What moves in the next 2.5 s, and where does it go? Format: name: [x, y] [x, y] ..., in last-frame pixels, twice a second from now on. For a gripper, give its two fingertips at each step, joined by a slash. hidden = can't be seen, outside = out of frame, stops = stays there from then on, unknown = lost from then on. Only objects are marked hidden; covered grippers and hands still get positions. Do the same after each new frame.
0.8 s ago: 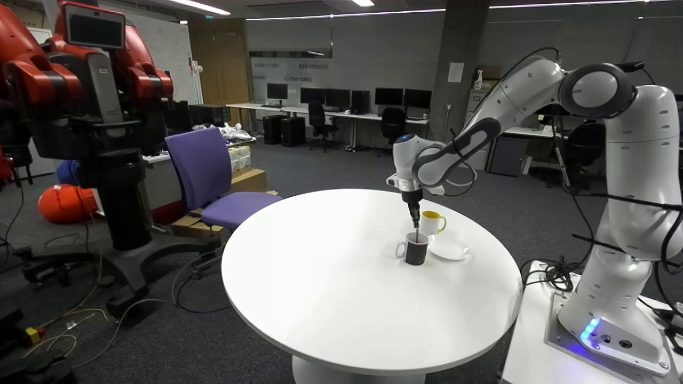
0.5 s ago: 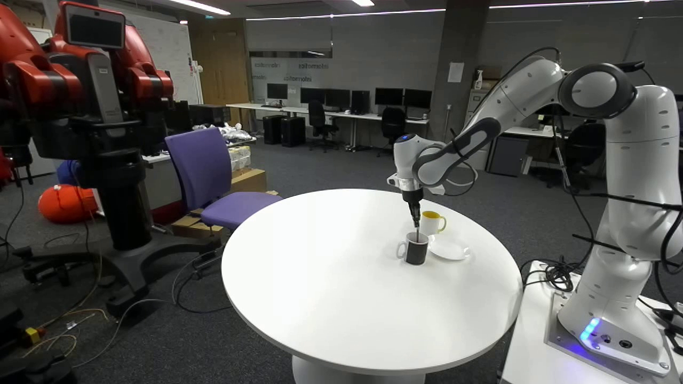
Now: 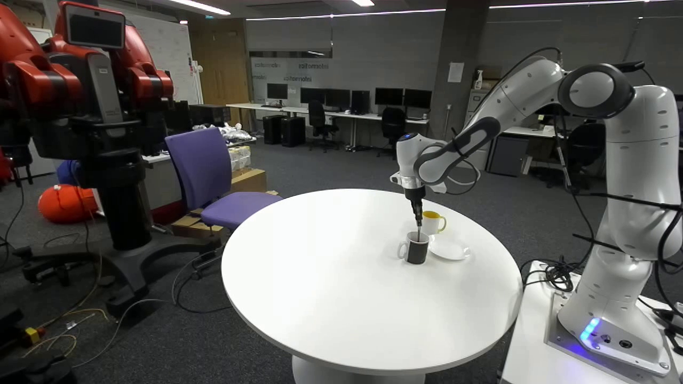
gripper: [418, 222]/[419, 225] [417, 208]/[419, 218] [416, 189]/[417, 202] [416, 181]/[416, 193] stops

